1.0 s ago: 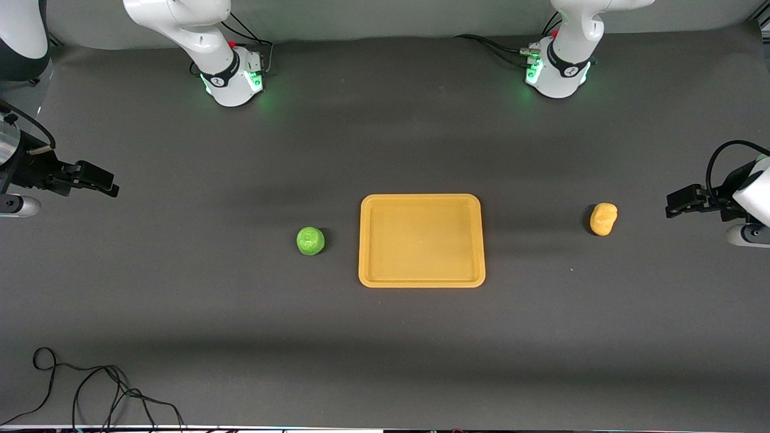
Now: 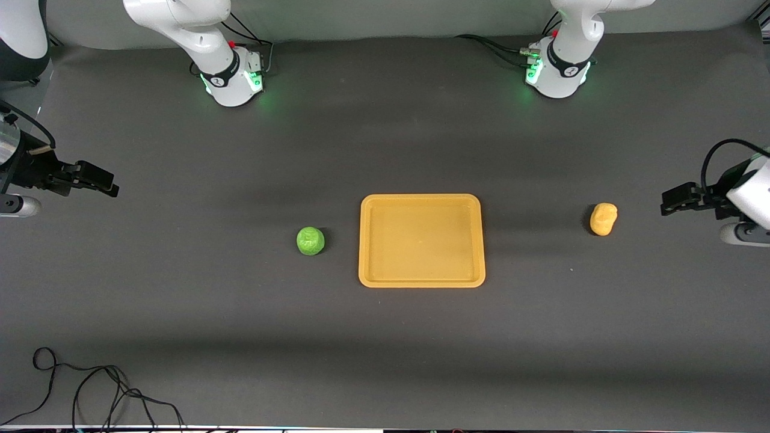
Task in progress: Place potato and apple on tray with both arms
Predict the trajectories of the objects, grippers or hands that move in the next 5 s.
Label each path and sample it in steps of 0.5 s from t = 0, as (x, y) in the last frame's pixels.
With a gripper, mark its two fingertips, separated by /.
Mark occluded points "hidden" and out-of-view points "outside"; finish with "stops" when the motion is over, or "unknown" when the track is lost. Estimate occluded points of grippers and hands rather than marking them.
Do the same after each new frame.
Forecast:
yellow potato: (603, 219) (603, 219) (603, 219) (602, 219) (600, 220) (573, 228) hidden hidden hidden hidden (466, 245)
robot's left gripper: (665, 210)/(717, 213) (639, 218)/(684, 220) (607, 205)/(644, 208) (605, 196)/(634, 209) (584, 205)/(608, 217) (577, 213)/(598, 219) (488, 232)/(511, 233) (451, 233)/(472, 235) (453, 237)/(473, 238) (452, 239)/(481, 241) (465, 250)/(501, 250)
robot's right gripper: (71, 192)/(115, 193) (71, 192)/(115, 193) (71, 192)/(115, 193) (73, 192)/(117, 194) (74, 193)/(117, 194) (74, 193)/(118, 194) (90, 194)/(134, 193) (154, 200)/(198, 194) (224, 195)/(267, 187) (251, 215)/(289, 208) (279, 232)/(312, 226)

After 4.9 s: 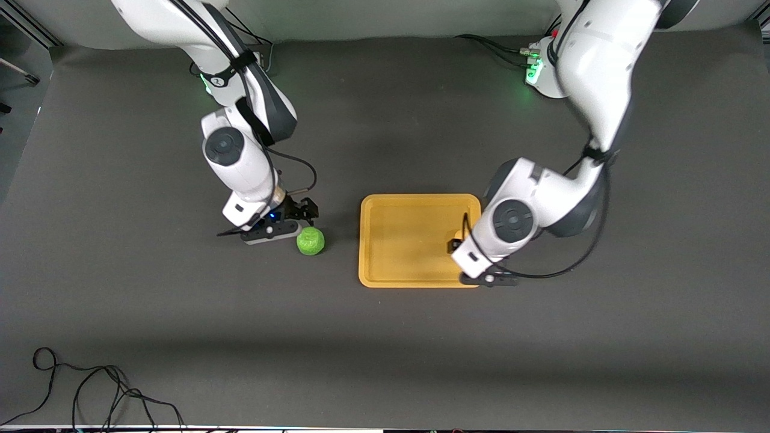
green apple: (310, 241) (310, 241) (317, 239) (351, 225) (386, 211) (409, 215) (417, 230) (419, 235) stops
robot's left gripper: (459, 249)/(494, 249) (554, 251)/(598, 252) (629, 234)/(679, 238) (638, 220)/(686, 222) (638, 212)/(687, 215) (653, 208)/(704, 215) (653, 208)/(704, 215) (665, 207)/(716, 214) (674, 206)/(726, 212) (662, 199)/(714, 206) (659, 195)/(710, 203)
robot's right gripper: (277, 230)/(310, 224) (288, 241)/(319, 236) (296, 245)/(317, 241) (274, 222)/(301, 218) (361, 193)/(389, 193) (398, 217)/(422, 217) (407, 230)/(429, 231) (406, 235)/(431, 236) (390, 216)/(427, 220) (282, 186)/(327, 189) (144, 184)/(191, 183)

